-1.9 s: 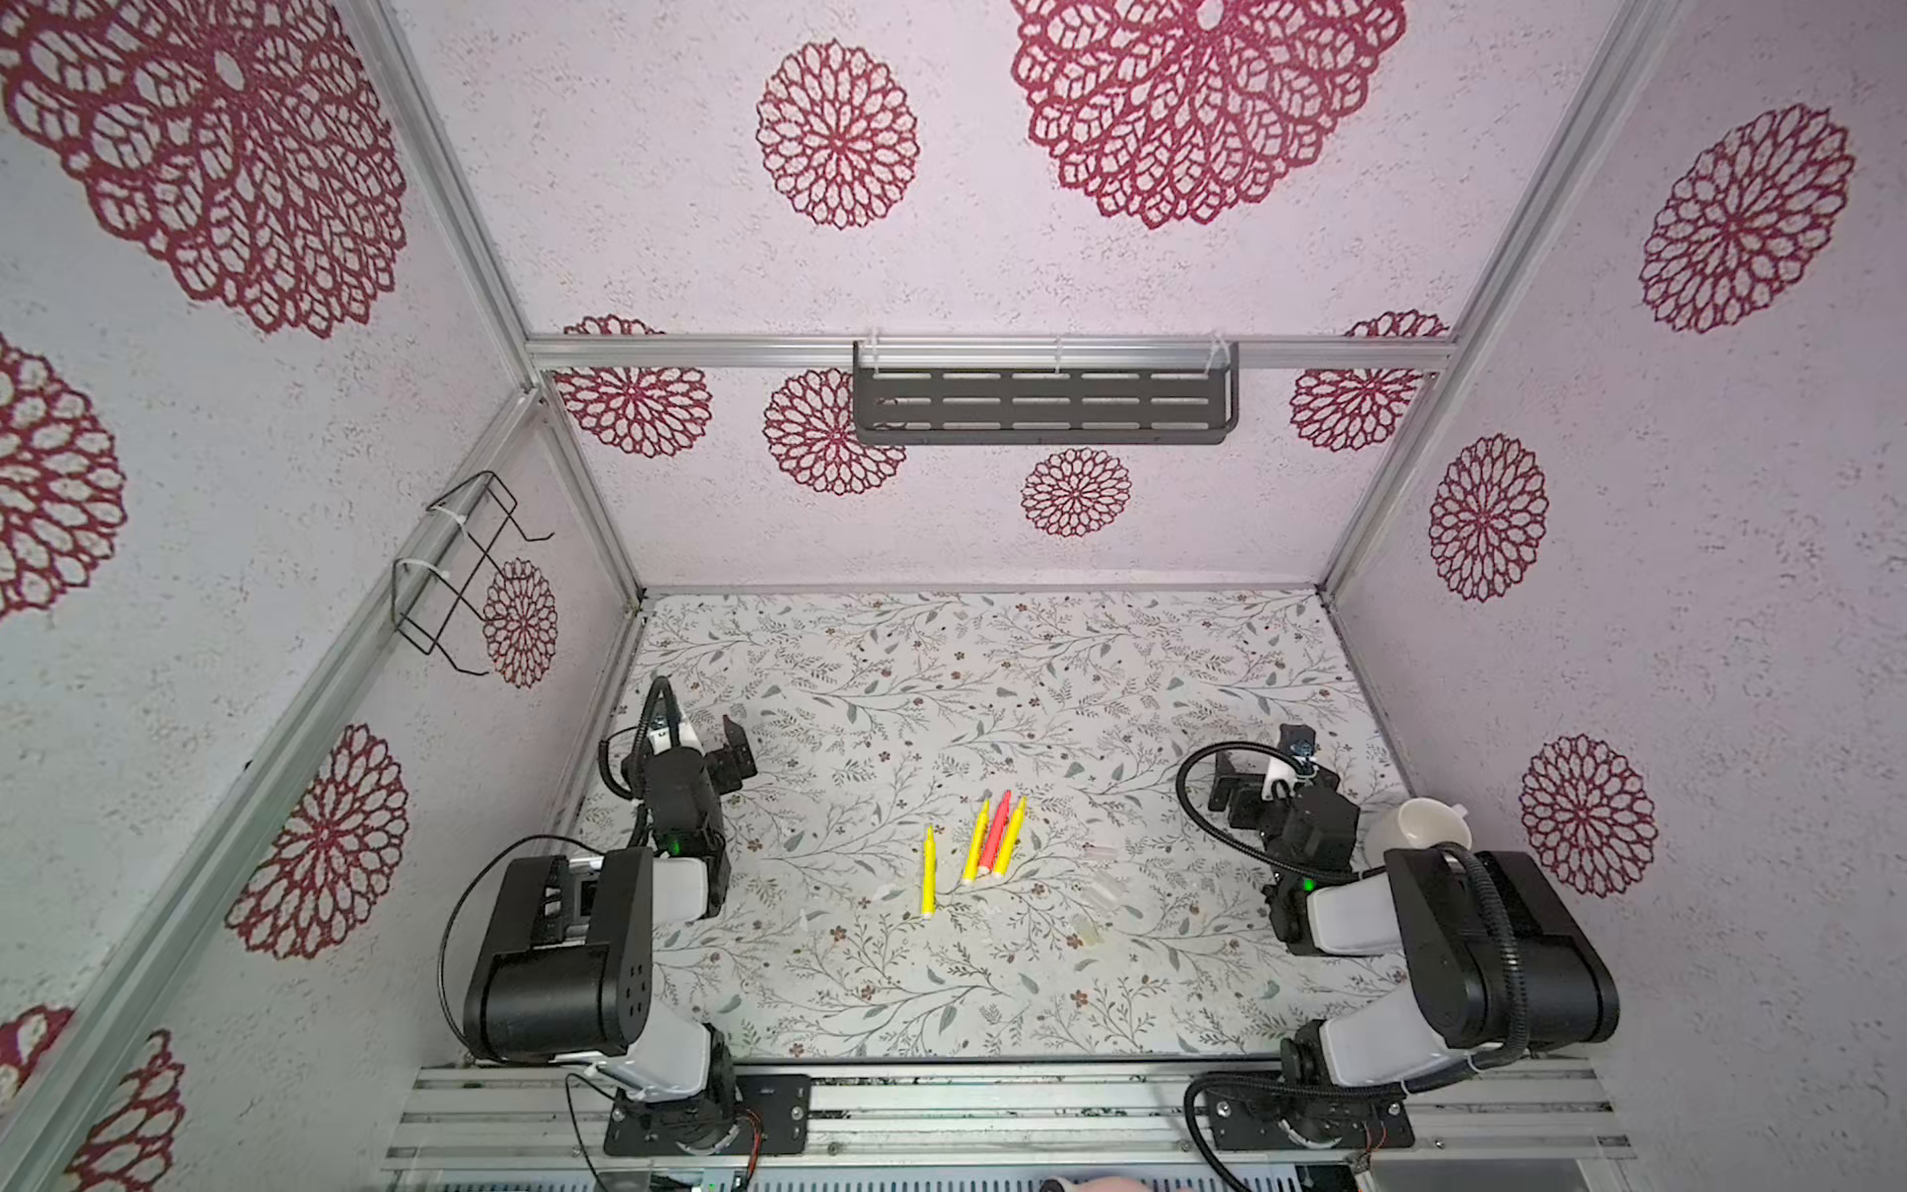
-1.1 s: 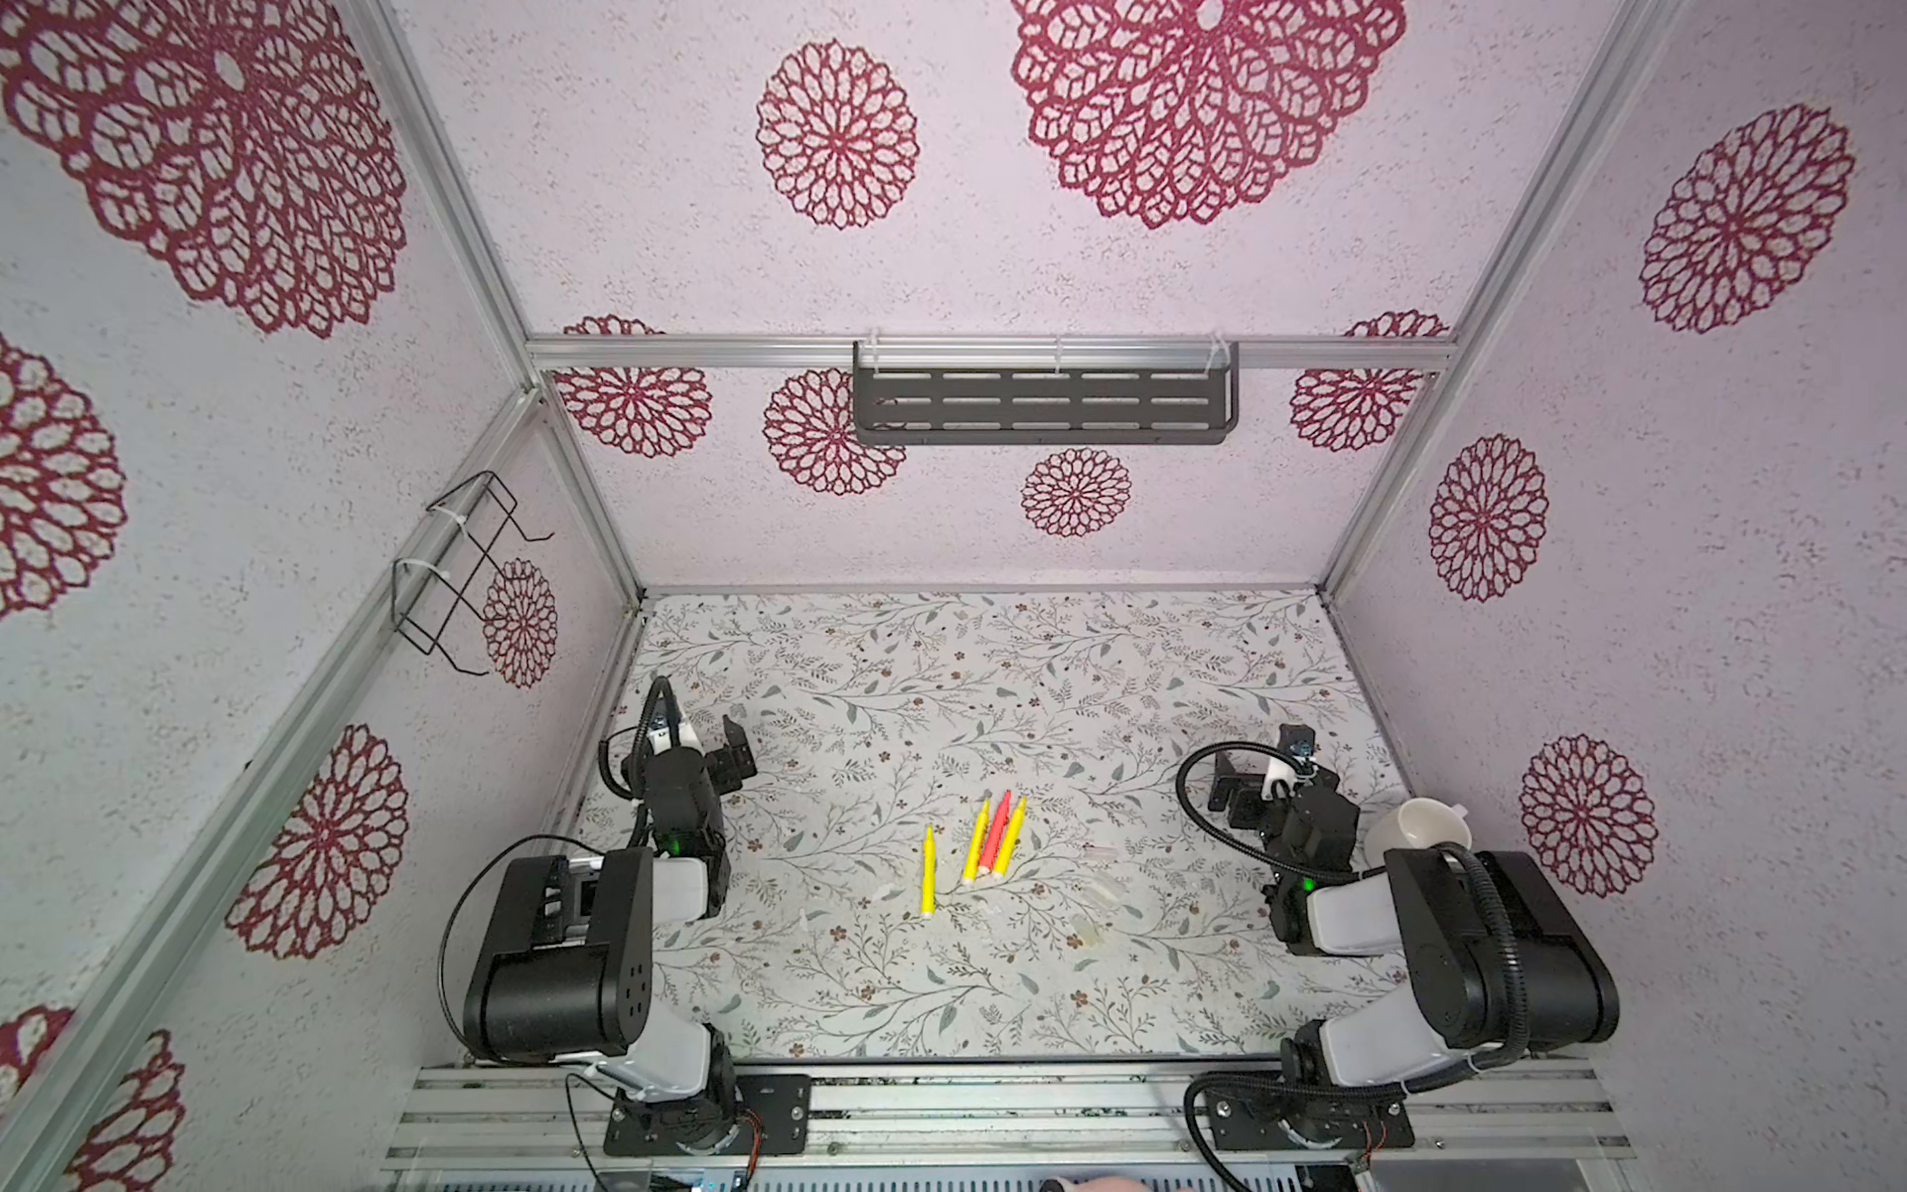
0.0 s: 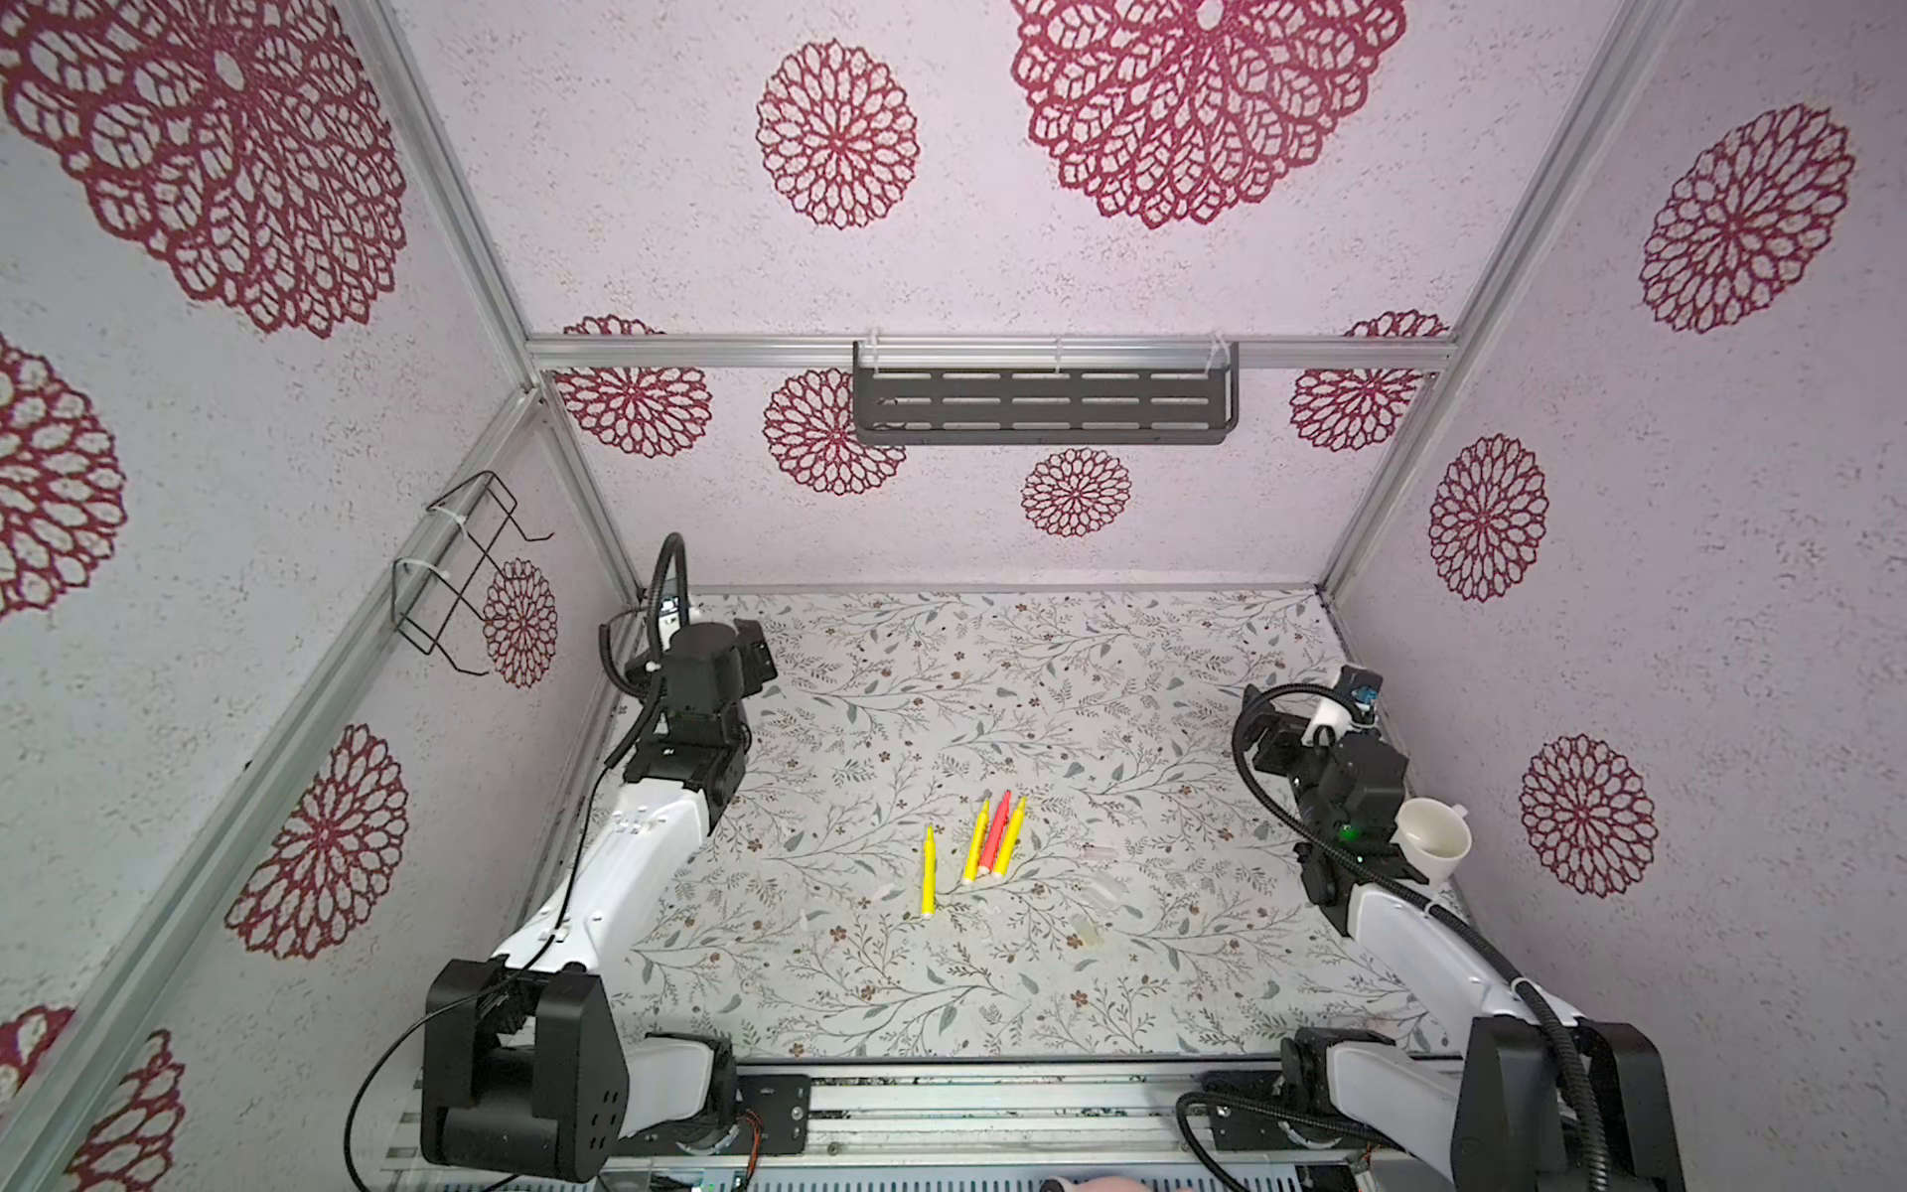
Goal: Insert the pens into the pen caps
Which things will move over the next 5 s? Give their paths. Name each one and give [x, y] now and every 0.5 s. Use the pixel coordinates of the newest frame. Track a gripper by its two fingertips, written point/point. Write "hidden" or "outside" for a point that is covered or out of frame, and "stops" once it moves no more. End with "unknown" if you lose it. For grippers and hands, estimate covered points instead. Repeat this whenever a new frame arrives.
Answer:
robot's left gripper: [653, 656]/[733, 628] [809, 705]/[884, 693] [883, 803]/[935, 795] [909, 857]/[952, 856] [913, 877]/[951, 878] [912, 880]/[948, 883] [922, 879]/[941, 880] [929, 878]/[941, 879] [923, 859]/[935, 860] [916, 828]/[928, 829] [897, 827]/[910, 827]
robot's right gripper: [1251, 691]/[1327, 708] [1222, 704]/[1277, 744] [1202, 678]/[1242, 720] [1182, 676]/[1219, 714] [1170, 670]/[1206, 706] [1157, 674]/[1194, 707] [1151, 671]/[1188, 705] [1151, 675]/[1190, 708] [1140, 695]/[1189, 715] [1074, 774]/[1125, 768] [1044, 876]/[1085, 852]

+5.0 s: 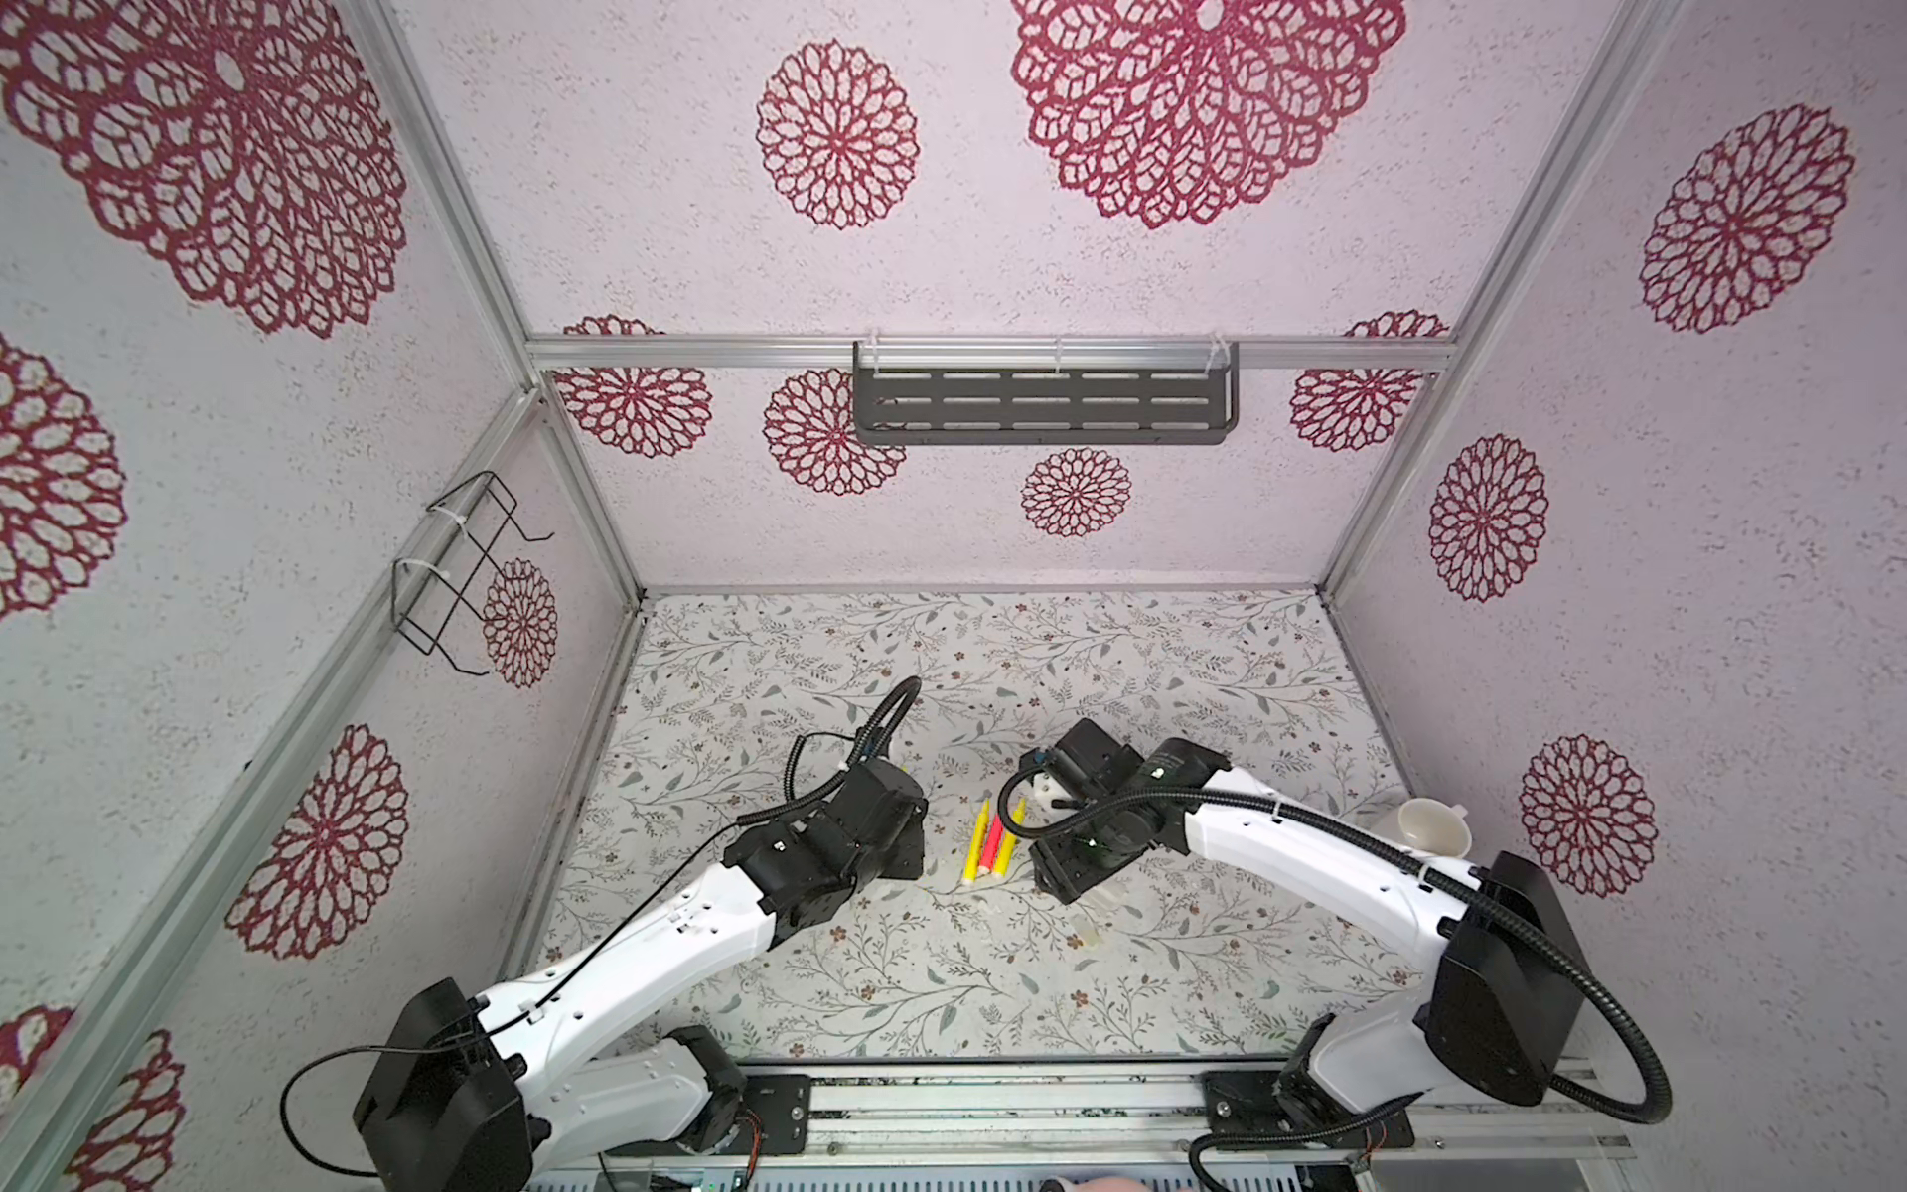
yellow highlighter pen: hidden hidden hidden hidden [899, 816] [888, 811] [888, 811] [900, 803] [927, 786] [954, 769] [977, 748]
translucent pen cap: [1088, 933] hidden hidden hidden hidden hidden hidden hidden hidden [1052, 638] [1040, 624]
robot's left gripper: [896, 827]/[909, 827] [895, 827]/[907, 828] [894, 827]/[906, 827] [893, 826]/[905, 826] [891, 829]/[904, 829] [884, 821]/[896, 822] [884, 820]/[896, 820] [884, 816]/[896, 816] [898, 806]/[910, 808] [944, 783]/[954, 789] [984, 755]/[992, 763]
robot's right gripper: [1042, 882]/[1083, 857] [1055, 927]/[1090, 901] [1061, 927]/[1094, 905] [1066, 933]/[1097, 913] [1069, 943]/[1098, 925] [1066, 940]/[1092, 924] [1070, 939]/[1087, 929] [1067, 931]/[1079, 924] [1050, 815]/[1061, 811] [1054, 657]/[1064, 654] [1034, 572]/[1034, 568]

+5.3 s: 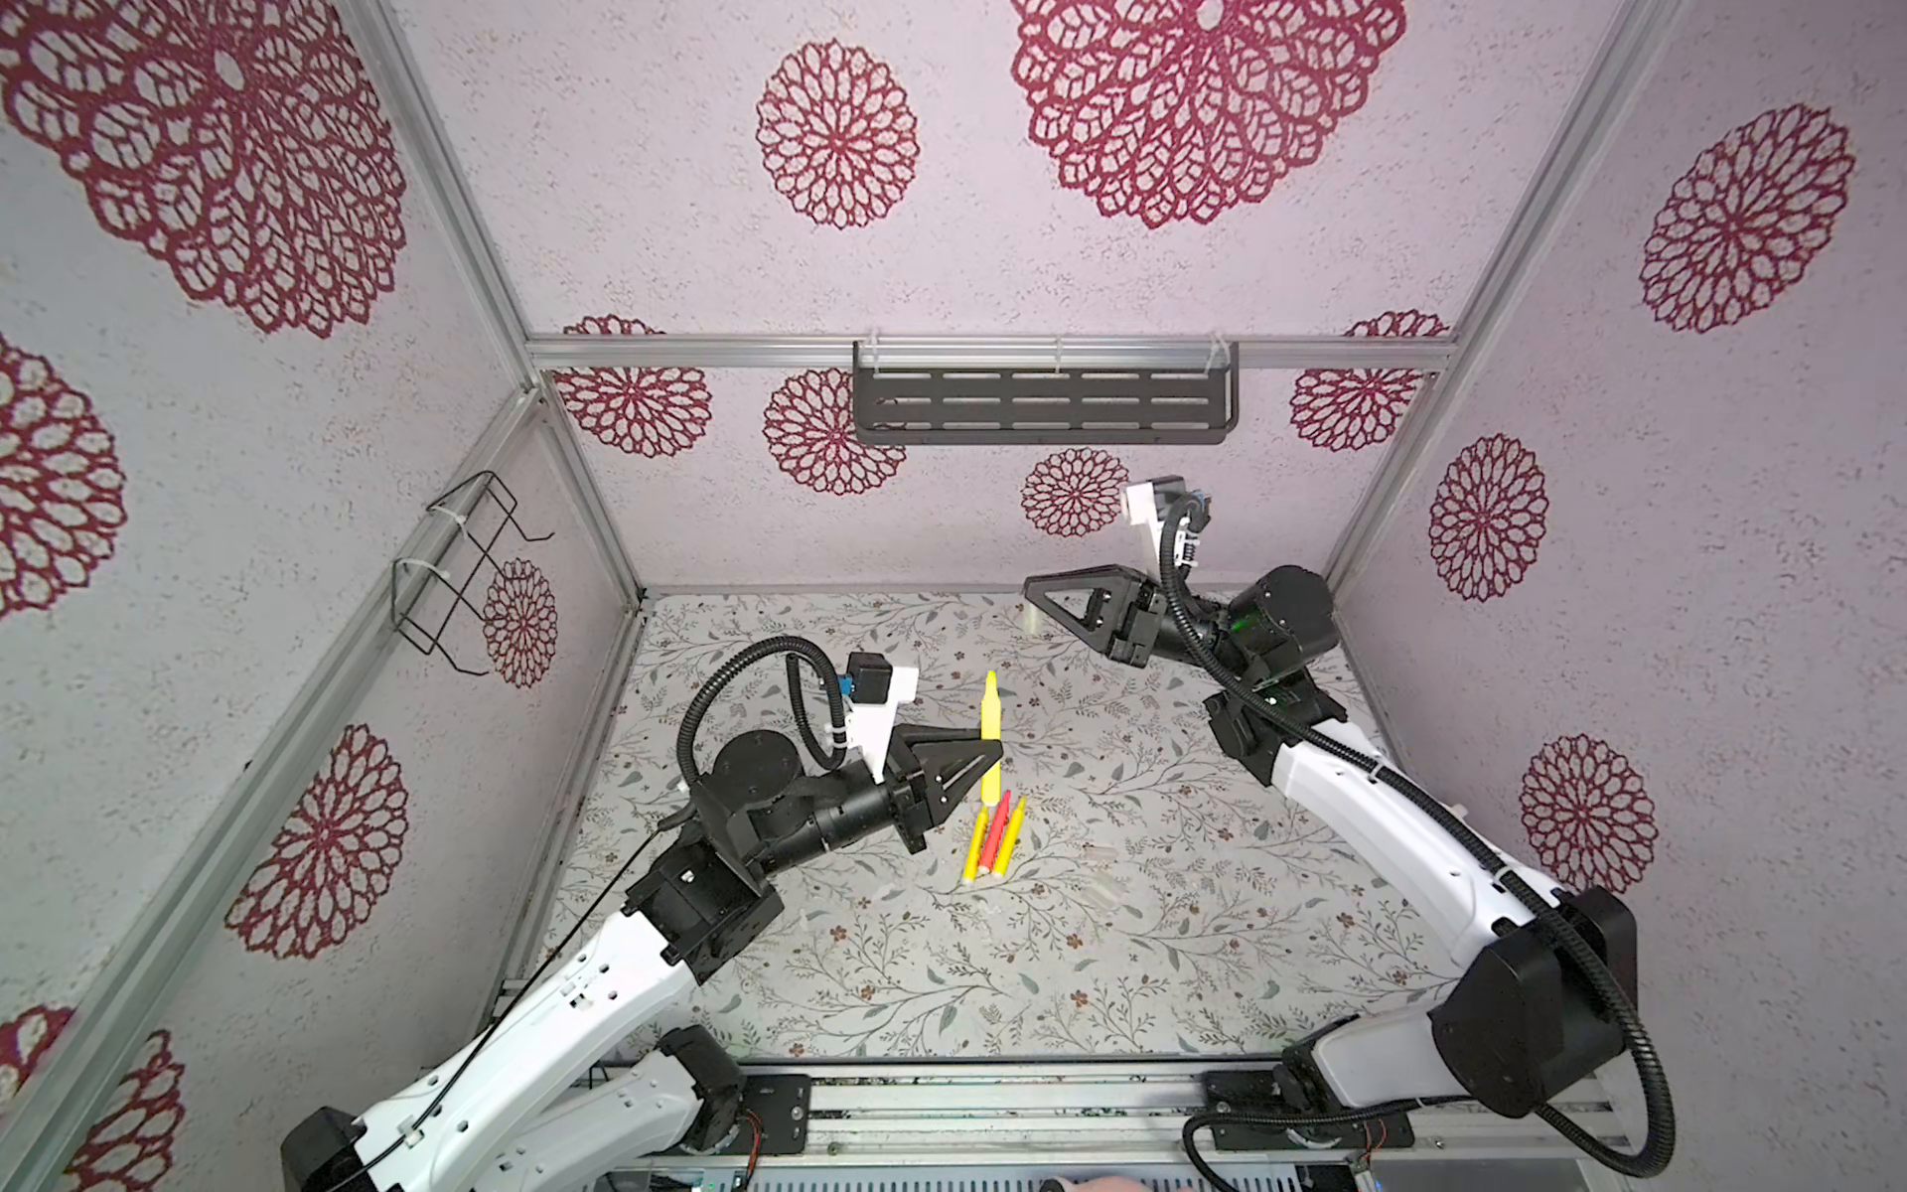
translucent pen cap: [1031, 614] [1031, 622] [1022, 620] [1013, 623] [1011, 622] [1006, 625] [1003, 624] [999, 628] [994, 635] [988, 643] [983, 650]
robot's right gripper: [1031, 585]/[1029, 582] [1035, 589]/[1034, 586] [1022, 593]/[1020, 590] [1008, 602]/[1011, 598] [1010, 595]/[1015, 592] [1001, 602]/[1007, 598] [1003, 597]/[1009, 594] [995, 602]/[1001, 598] [989, 606]/[995, 602] [981, 621]/[988, 617] [976, 633]/[983, 629]

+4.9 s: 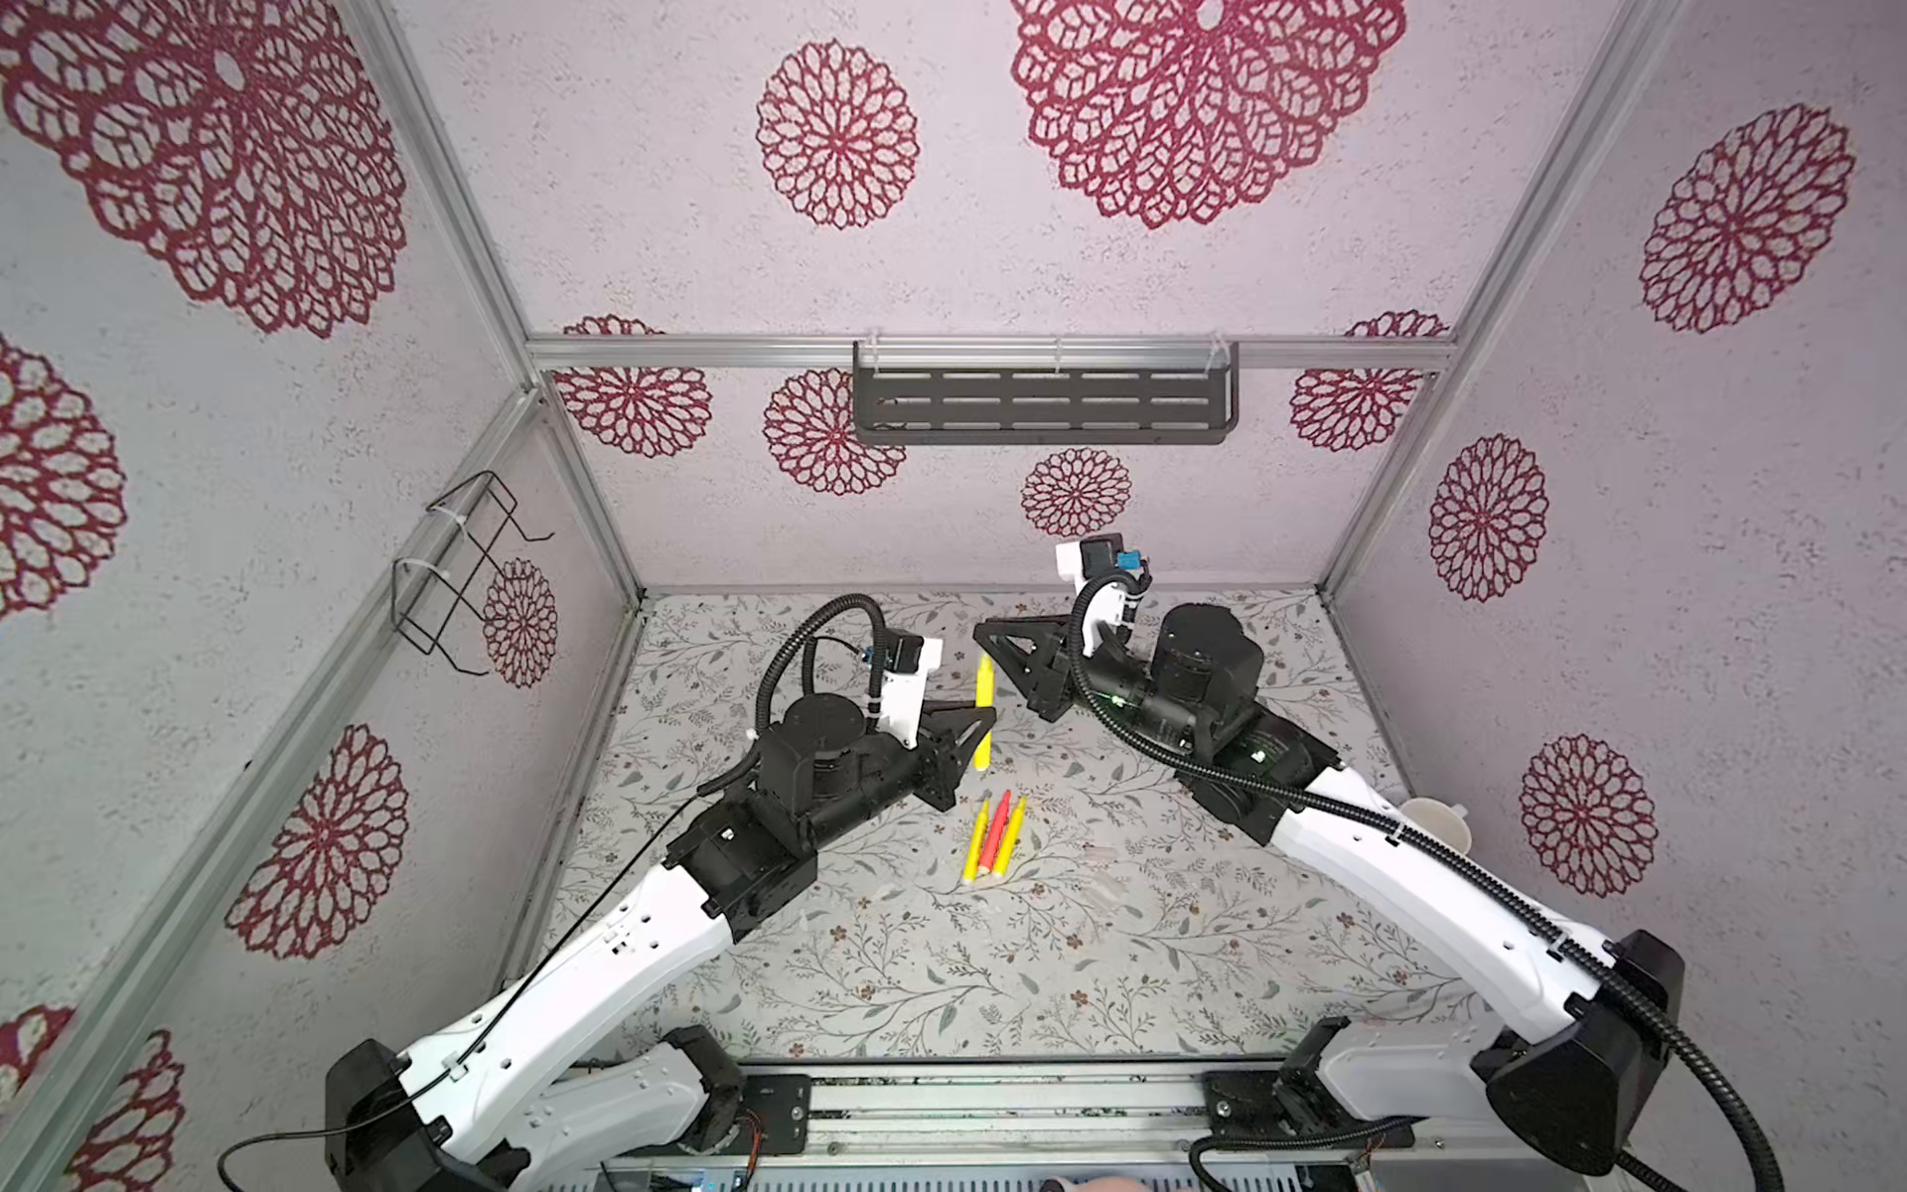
yellow highlighter pen: [983, 709] [978, 713] [972, 718] [968, 722] [965, 727] [962, 730] [946, 712] [921, 680] [929, 679] [959, 705] [984, 713]
translucent pen cap: [983, 650] [978, 655] [972, 661] [969, 666] [967, 670] [965, 673] [945, 654] [914, 625] [924, 629] [962, 657] [991, 662]
robot's left gripper: [982, 709]/[993, 714] [971, 712]/[983, 717] [967, 713]/[978, 718] [959, 720]/[970, 726] [958, 724]/[969, 729] [953, 724]/[964, 730] [950, 718]/[960, 724] [918, 679]/[930, 683] [921, 682]/[932, 686] [952, 711]/[963, 718] [981, 714]/[992, 723]
robot's right gripper: [977, 630]/[984, 626] [968, 638]/[976, 633] [964, 642]/[972, 637] [957, 653]/[966, 648] [959, 661]/[967, 656] [957, 665]/[965, 660] [947, 653]/[956, 648] [921, 705]/[948, 685] [959, 689]/[992, 665] [1012, 606]/[1041, 583] [990, 591]/[1001, 580]

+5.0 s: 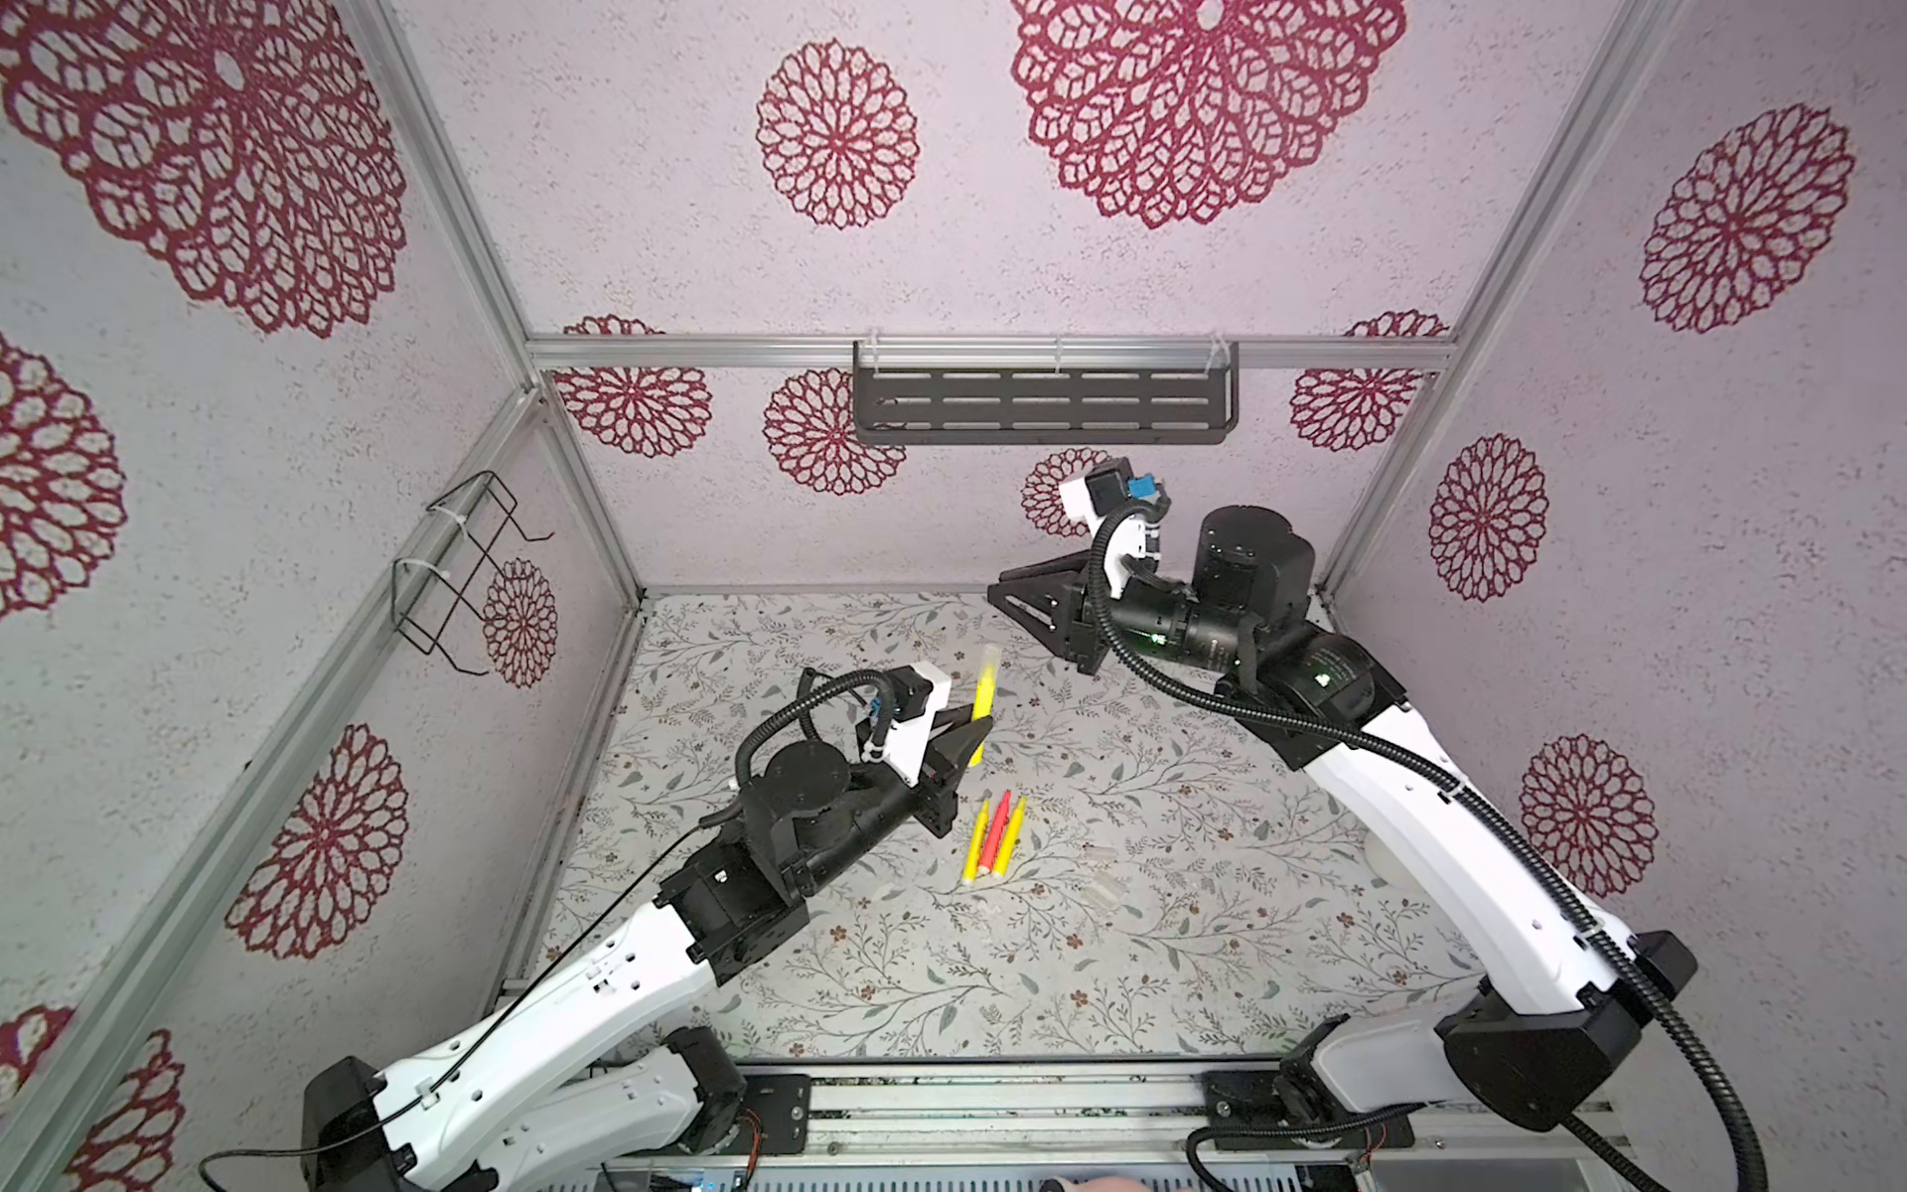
translucent pen cap: [989, 662] [1003, 668] [1000, 670] [998, 673] [990, 678] [974, 688] stops
robot's right gripper: [992, 590]/[1003, 578] [977, 603]/[985, 594] [963, 618]/[972, 608] [963, 623]/[969, 615] [955, 625]/[961, 618] [941, 637]/[946, 631] [943, 635]/[947, 630] [940, 639]/[944, 635] [938, 641]/[943, 636] [936, 650]/[940, 645] [925, 635]/[954, 607]

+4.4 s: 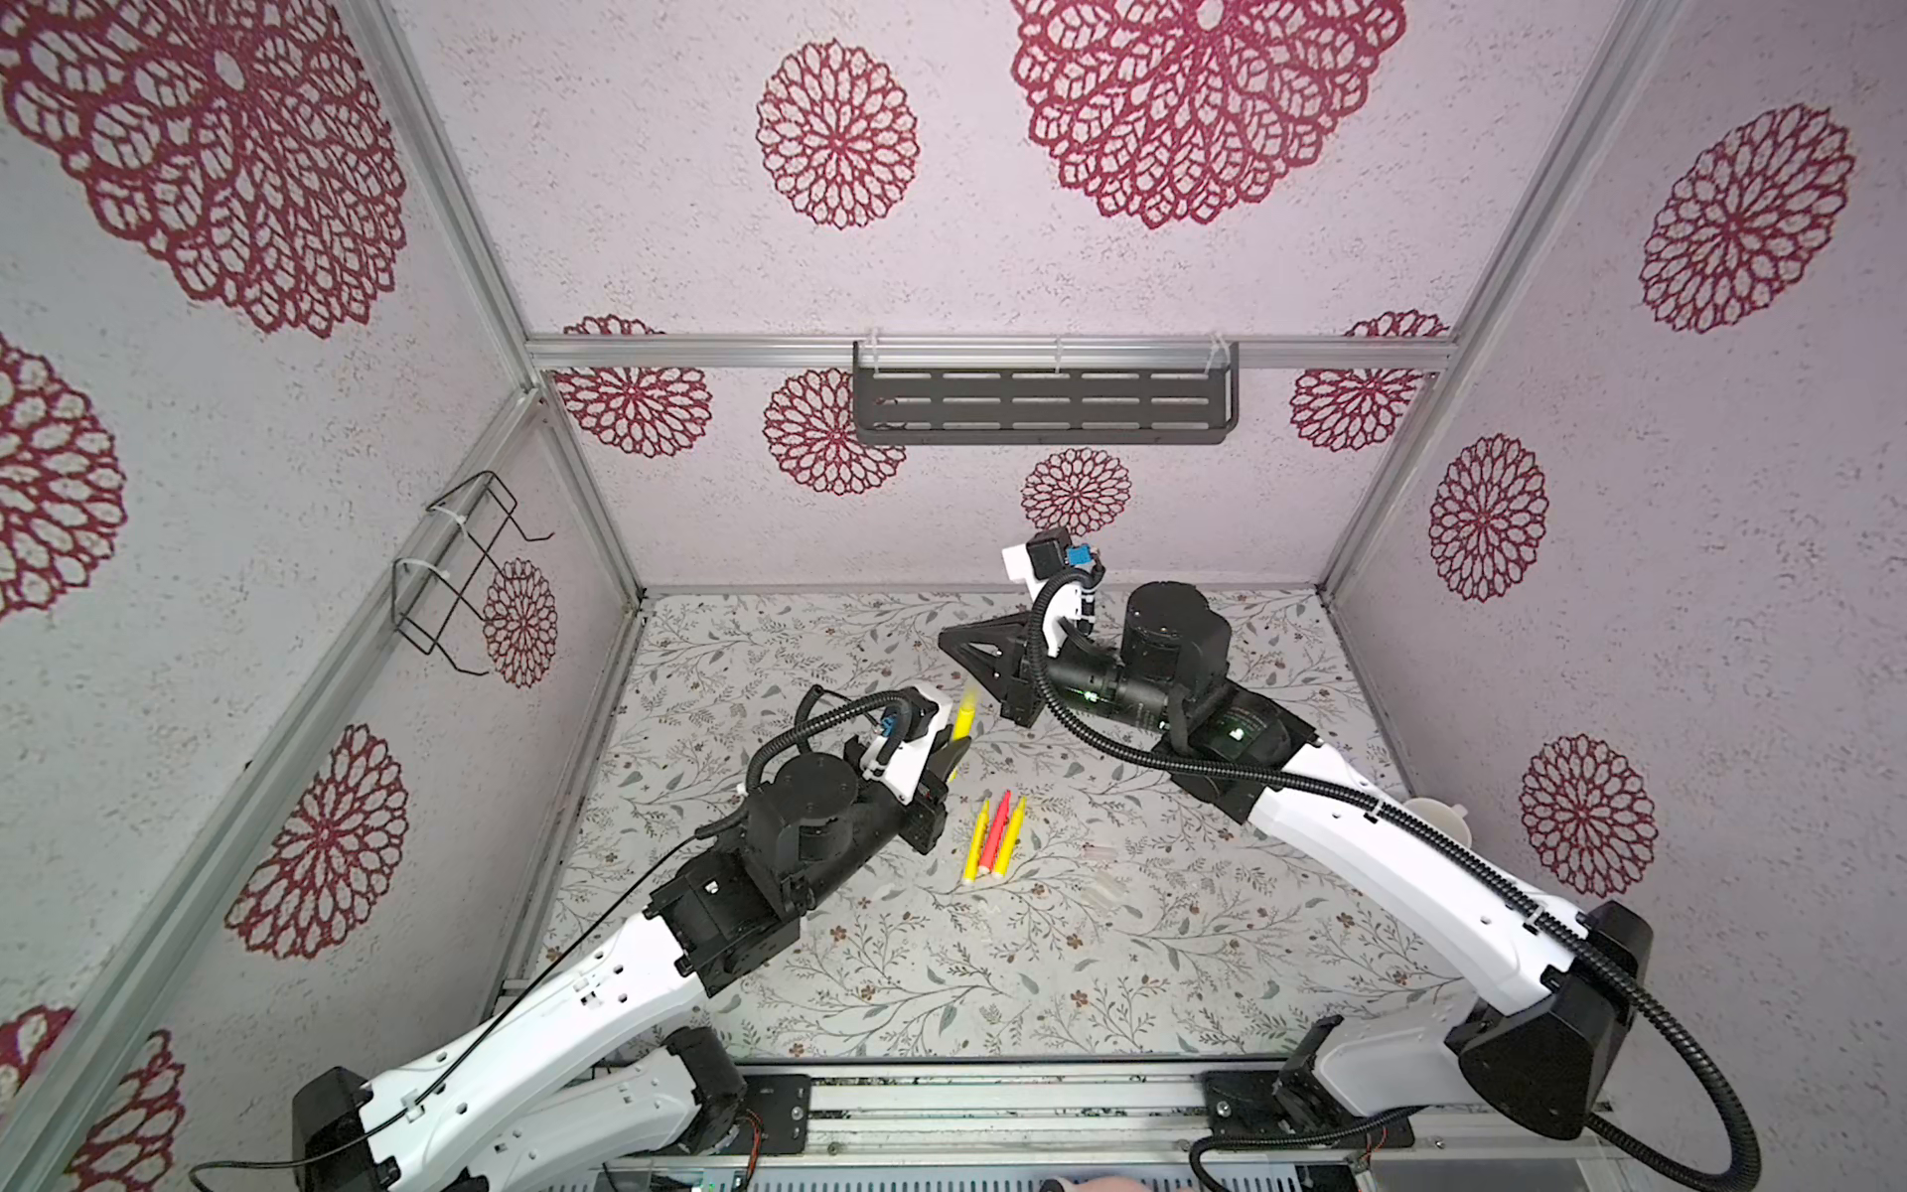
robot's right gripper: [937, 647]/[942, 643] [924, 642]/[947, 620] [985, 605]/[1020, 562] [1020, 629]/[1058, 600] [984, 654]/[1013, 630] [962, 664]/[988, 641] [961, 663]/[983, 645] [967, 656]/[974, 649] [956, 664]/[963, 657] [950, 674]/[958, 668] [947, 677]/[955, 671]

